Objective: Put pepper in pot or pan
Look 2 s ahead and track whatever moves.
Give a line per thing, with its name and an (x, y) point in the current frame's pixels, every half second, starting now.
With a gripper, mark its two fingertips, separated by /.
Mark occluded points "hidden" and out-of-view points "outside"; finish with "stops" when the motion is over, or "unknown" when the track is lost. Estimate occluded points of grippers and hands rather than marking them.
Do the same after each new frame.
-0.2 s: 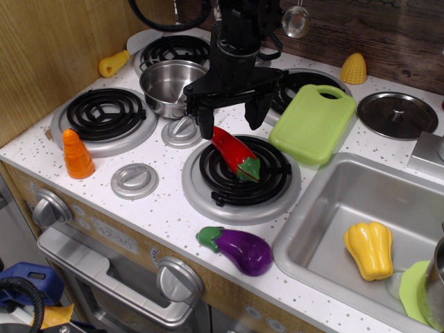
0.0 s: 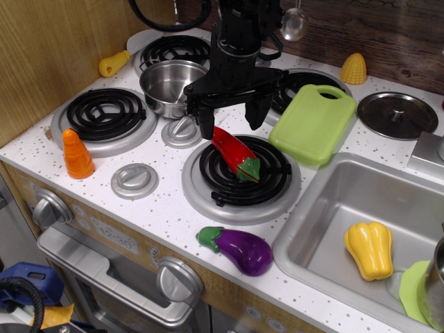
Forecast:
red chili pepper: (236, 155) (238, 155) (240, 156) (210, 108) (191, 79)
black robot gripper: (207, 139)/(255, 129) (215, 152)/(252, 143) (221, 160)/(250, 153) (192, 109)/(223, 103) (175, 78)/(206, 74)

